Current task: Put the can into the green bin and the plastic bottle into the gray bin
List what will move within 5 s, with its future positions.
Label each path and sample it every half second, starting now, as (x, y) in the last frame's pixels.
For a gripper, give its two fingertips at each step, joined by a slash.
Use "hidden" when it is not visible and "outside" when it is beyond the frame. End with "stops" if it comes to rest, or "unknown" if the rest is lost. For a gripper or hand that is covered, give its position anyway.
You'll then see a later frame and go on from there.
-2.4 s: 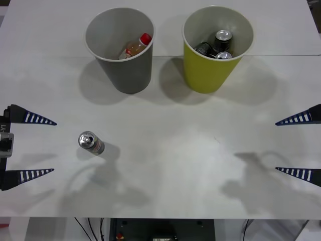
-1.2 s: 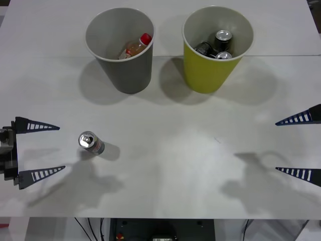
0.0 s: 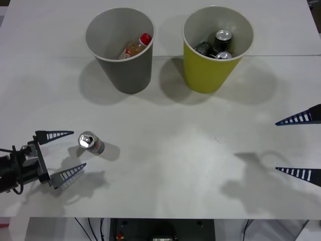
black drink can: (91, 143) (91, 143) (91, 143) (91, 143) (94, 140) (96, 136) (96, 129) (86, 118) (93, 102) (110, 83) (133, 62)
robot's left gripper: (84, 164)/(73, 135) (95, 159)/(82, 132) (105, 154)/(91, 129) (106, 148)/(97, 132) (102, 141)/(101, 139) (107, 136)/(106, 134) (107, 129)/(106, 127) (96, 115)/(95, 113) (97, 111)/(96, 109) (112, 91)/(111, 89) (145, 61)/(144, 59)

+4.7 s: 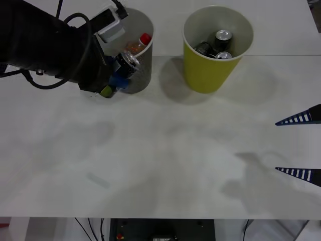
black drink can: (118, 74) (147, 51) (175, 28) (199, 13) (213, 14) (212, 26) (206, 41) (207, 43) stops
robot's left gripper: (126, 77)/(125, 75) (161, 46)/(160, 43) (185, 24)/(183, 22) (206, 3)/(204, 1) (222, 8)/(220, 6) (231, 14)/outside (210, 13)/outside (160, 26)/outside (107, 60)/(97, 22) (81, 105)/(74, 64) (69, 136)/(66, 95)

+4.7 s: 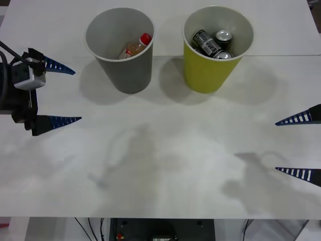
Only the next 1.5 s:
robot's left gripper: (77, 117)/(71, 76) (67, 144)/(64, 103) (65, 161)/(62, 119) (55, 173)/(55, 131)

